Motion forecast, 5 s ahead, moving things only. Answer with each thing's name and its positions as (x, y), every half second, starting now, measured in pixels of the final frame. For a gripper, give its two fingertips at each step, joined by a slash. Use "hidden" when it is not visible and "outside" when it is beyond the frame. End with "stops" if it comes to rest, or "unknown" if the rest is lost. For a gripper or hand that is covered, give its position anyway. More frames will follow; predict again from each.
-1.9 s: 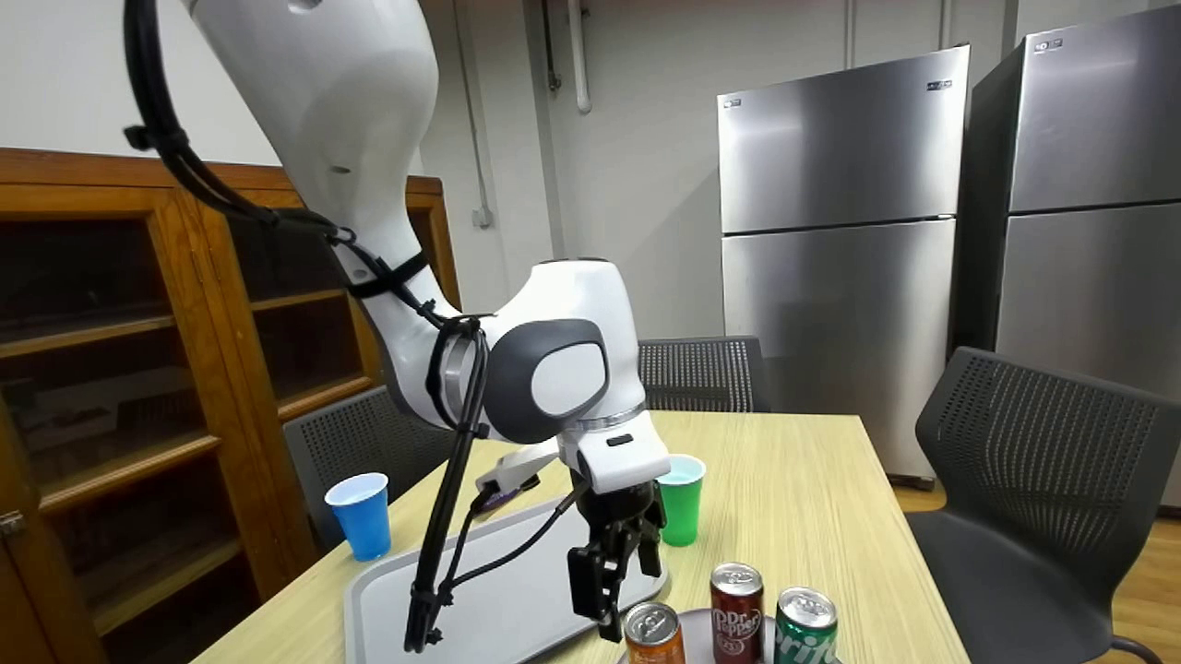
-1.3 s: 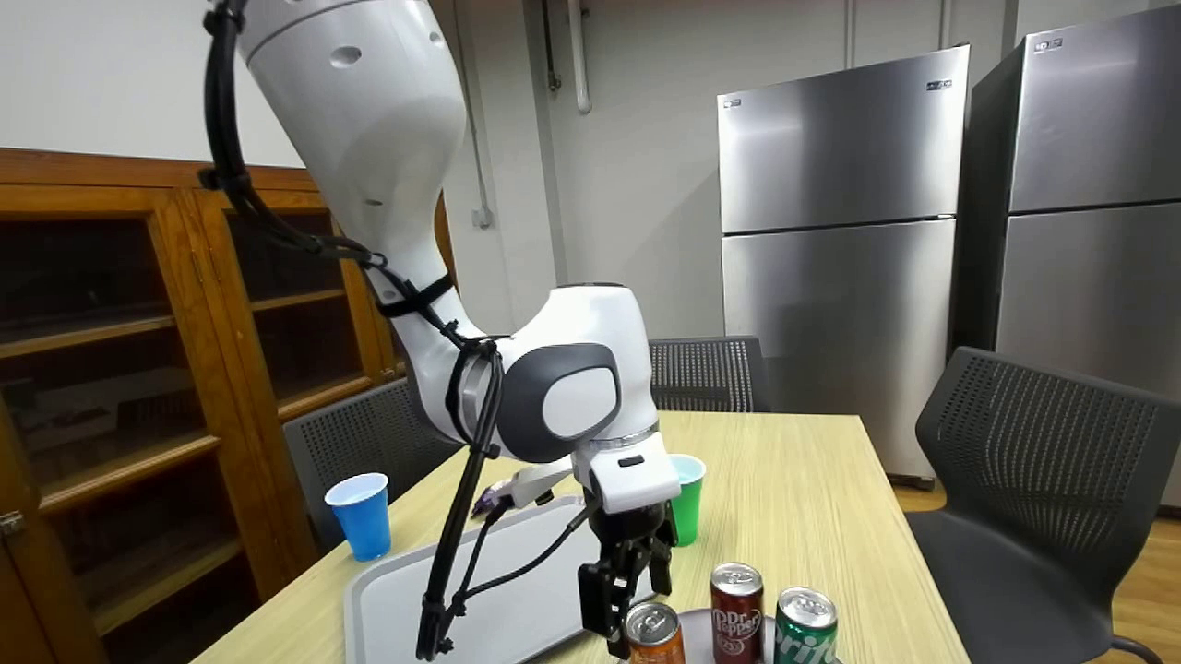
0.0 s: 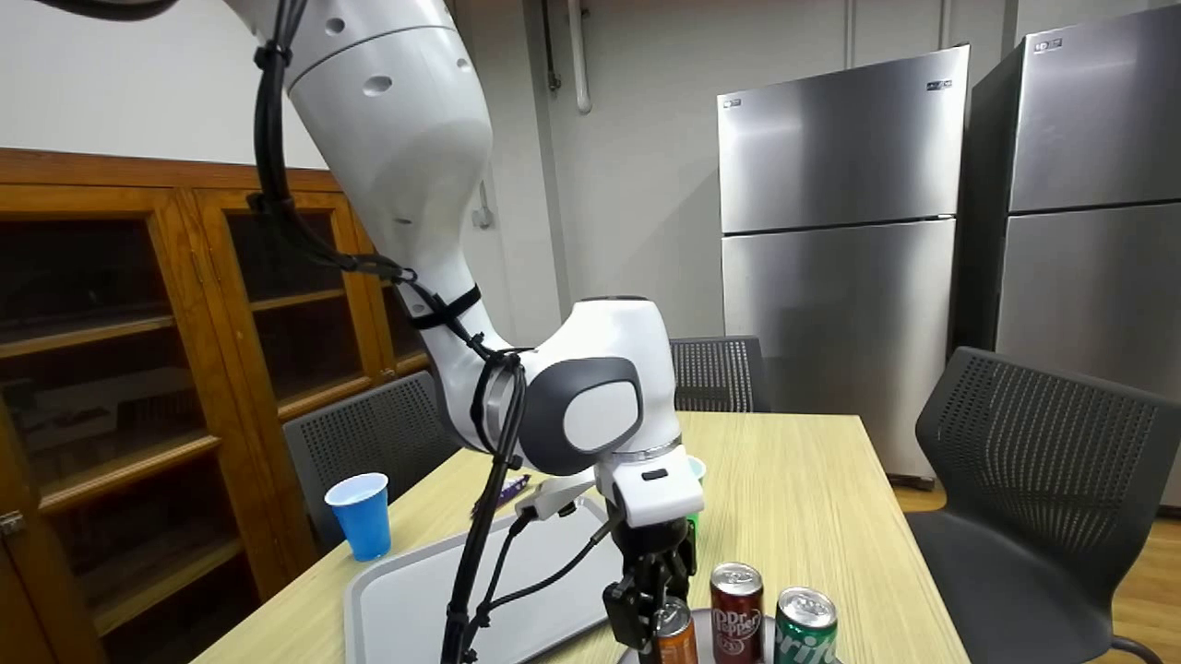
orange soda can: (672, 649) (652, 623) (605, 581) (534, 561) (467, 562) (419, 566) (398, 568) stops
gripper: outside/(677, 625) (642, 632)/(660, 592) (597, 587)/(609, 551) (528, 563)/(534, 532) (465, 565)/(465, 536) (416, 565)/(409, 540) (394, 567)/(384, 544) (393, 564)/(381, 543) (395, 565)/(383, 544) (411, 538)/(393, 508) (461, 504)/(435, 475)

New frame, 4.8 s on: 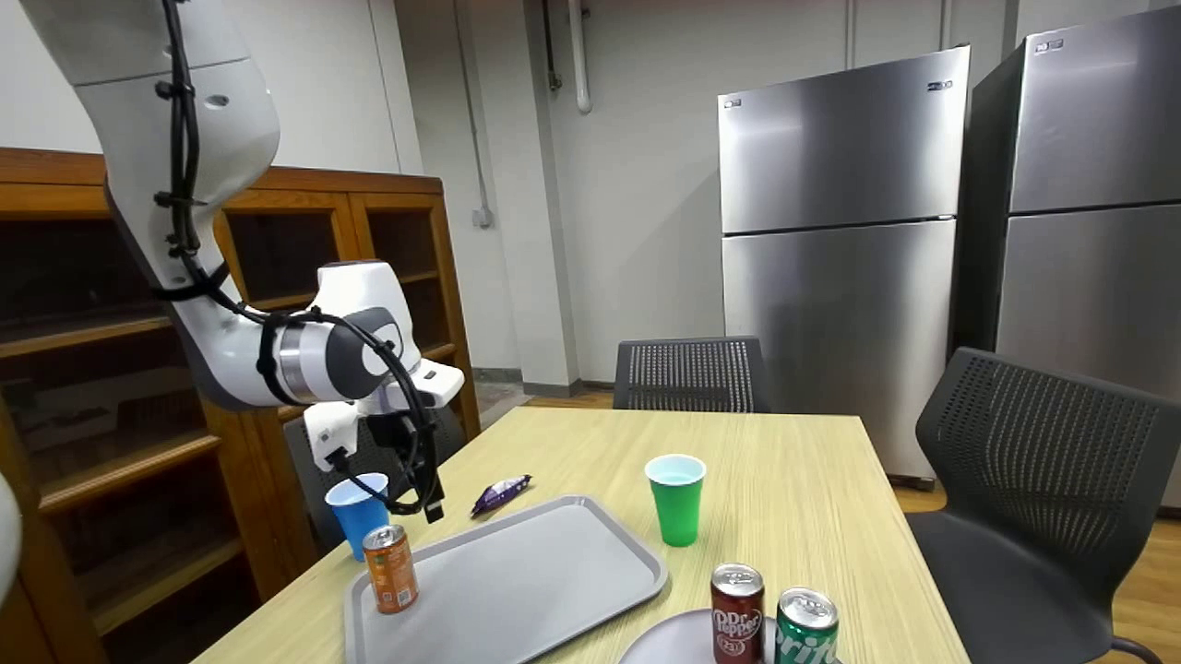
gripper: (438, 515)/(415, 486) (500, 493)/(466, 464) (558, 480)/(513, 453) (625, 495)/(571, 463) (689, 534)/(632, 496) (747, 581)/(686, 539) (756, 590)/(698, 547) (742, 592)/(696, 546) (747, 604)/(707, 557) (751, 617)/(713, 569) (751, 617)/(726, 585)

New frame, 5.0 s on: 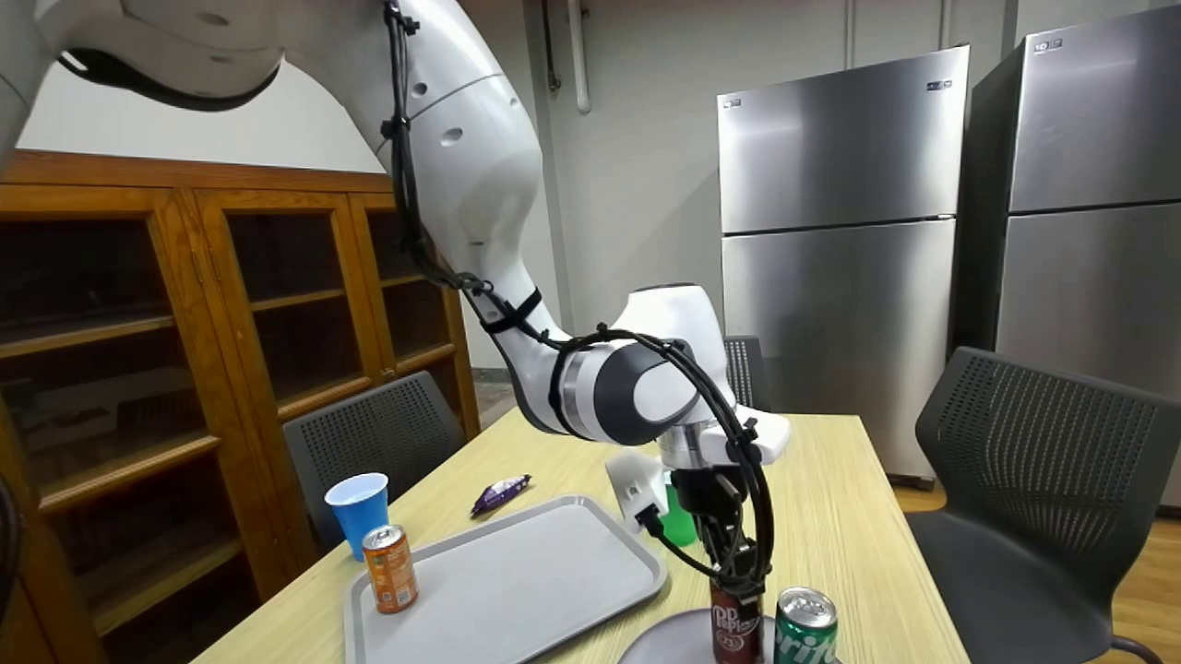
dark red Dr Pepper can: (736, 614) (709, 589) (675, 563) (604, 542) (546, 527) (506, 523) (470, 520) (467, 522) (471, 531) stops
gripper: (751, 617)/(726, 585) (742, 602)/(718, 572) (688, 560)/(666, 534) (613, 535)/(593, 515) (554, 519)/(533, 504) (505, 513)/(485, 499) (478, 512)/(458, 499) (475, 514)/(455, 501) (477, 519)/(458, 506) (480, 511)/(451, 493) (496, 489)/(467, 470)

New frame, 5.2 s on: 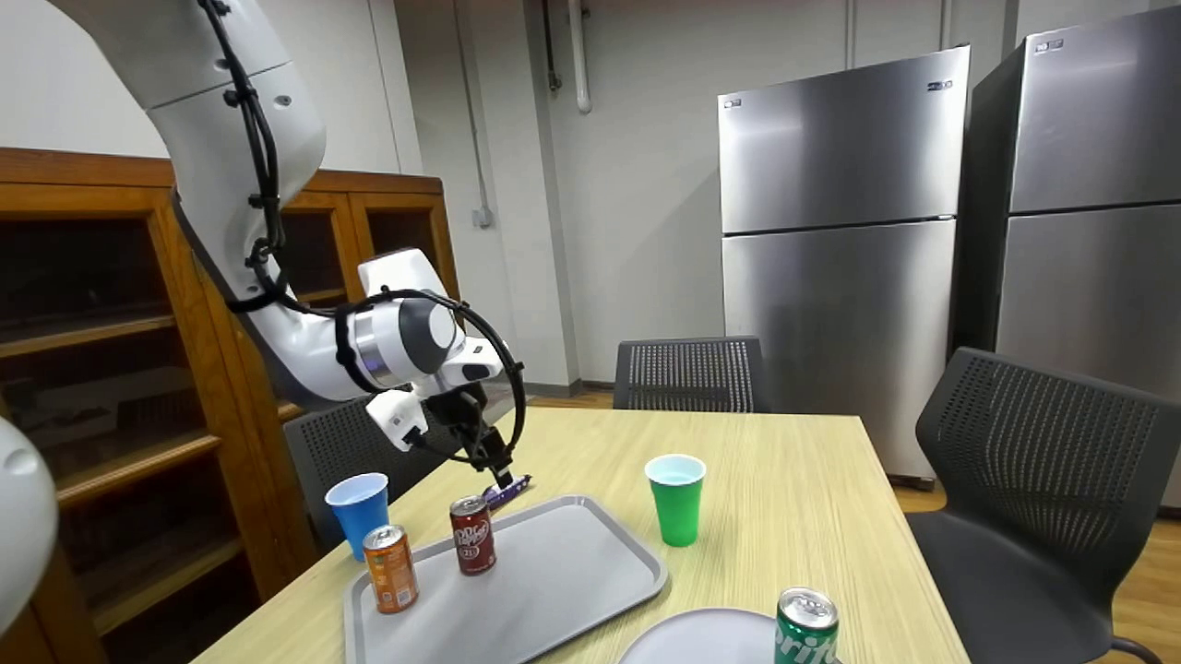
gripper: (507, 481)/(478, 462) (543, 472)/(512, 450) (590, 468)/(558, 441) (629, 477)/(593, 446) (678, 496)/(631, 462) (743, 529)/(688, 489) (793, 561)/(734, 516) (822, 594)/(761, 544) (839, 631)/(776, 575) (850, 655)/(786, 598) (846, 662)/(791, 613)

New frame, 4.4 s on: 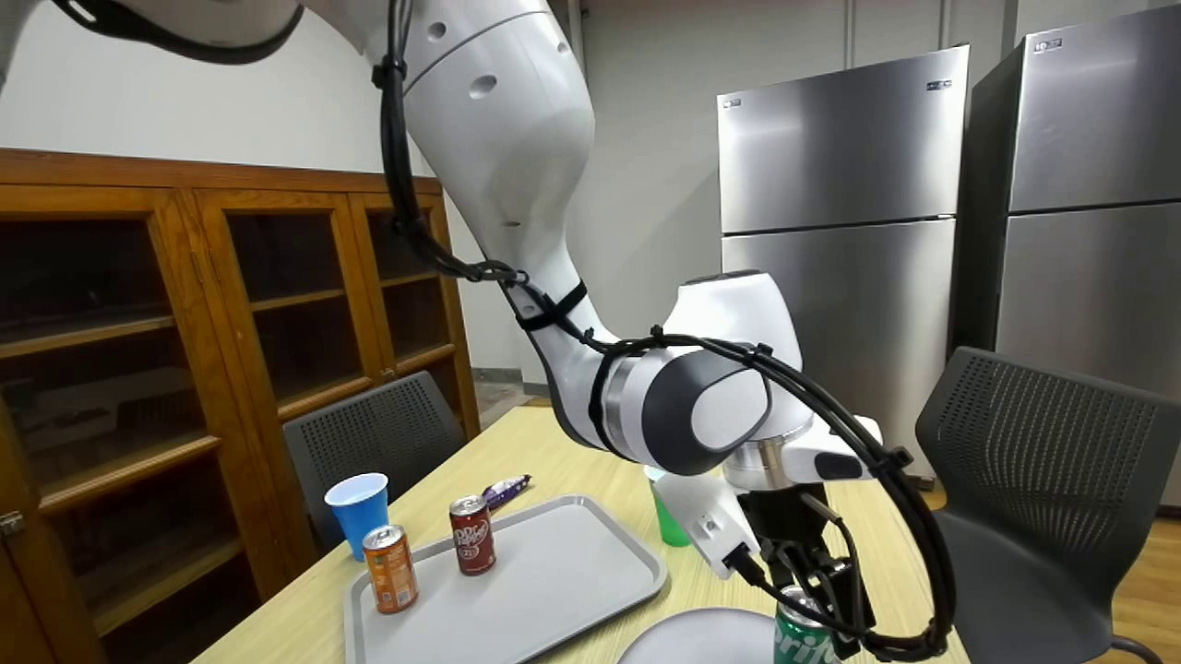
green Sprite can: (805, 644) (809, 645) (809, 640) (797, 621) (746, 577) (668, 531) (604, 501) (557, 488) (543, 491) (555, 498) (568, 507)
gripper: (849, 652)/(786, 594) (849, 662)/(788, 608) (841, 660)/(798, 621) (831, 636)/(789, 599) (773, 572)/(736, 543) (686, 523)/(654, 502) (619, 493)/(589, 478) (571, 476)/(541, 464) (553, 482)/(523, 471) (570, 487)/(541, 477) (582, 494)/(553, 484)

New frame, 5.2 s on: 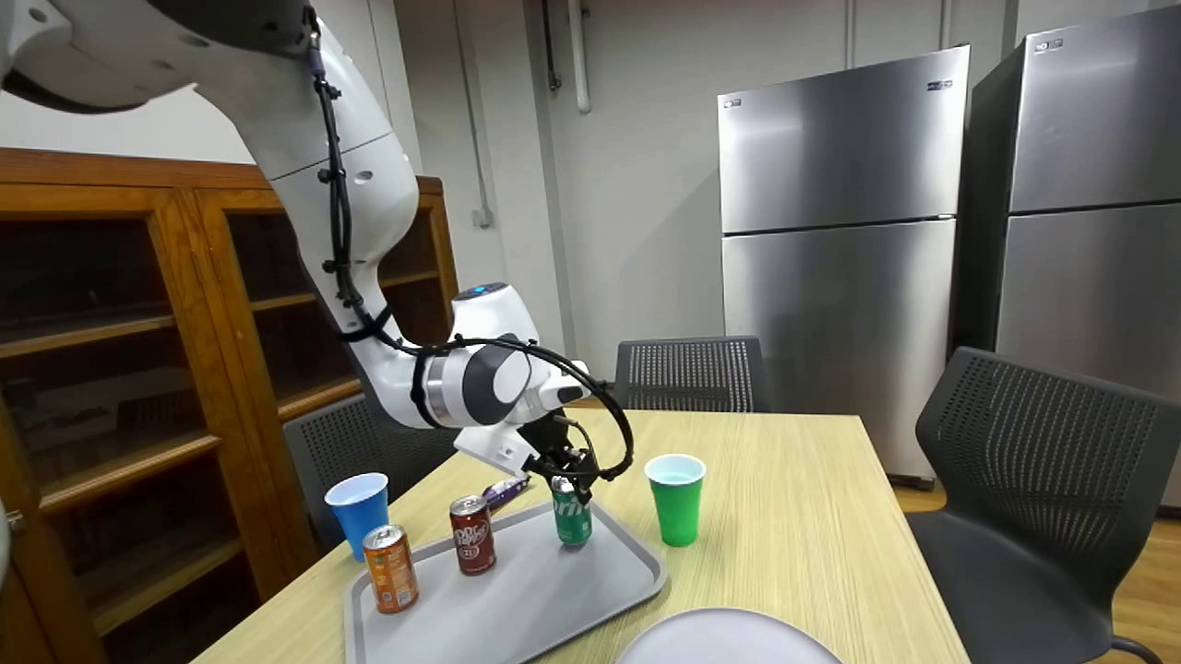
gripper: (586, 498)/(558, 488) (599, 498)/(562, 486) (607, 465)/(566, 452) (629, 454)/(586, 438) (674, 465)/(628, 444) (724, 495)/(673, 469) (745, 536)/(692, 502) (756, 578)/(702, 536) (769, 631)/(714, 575) outside/(720, 601) outside/(722, 618)

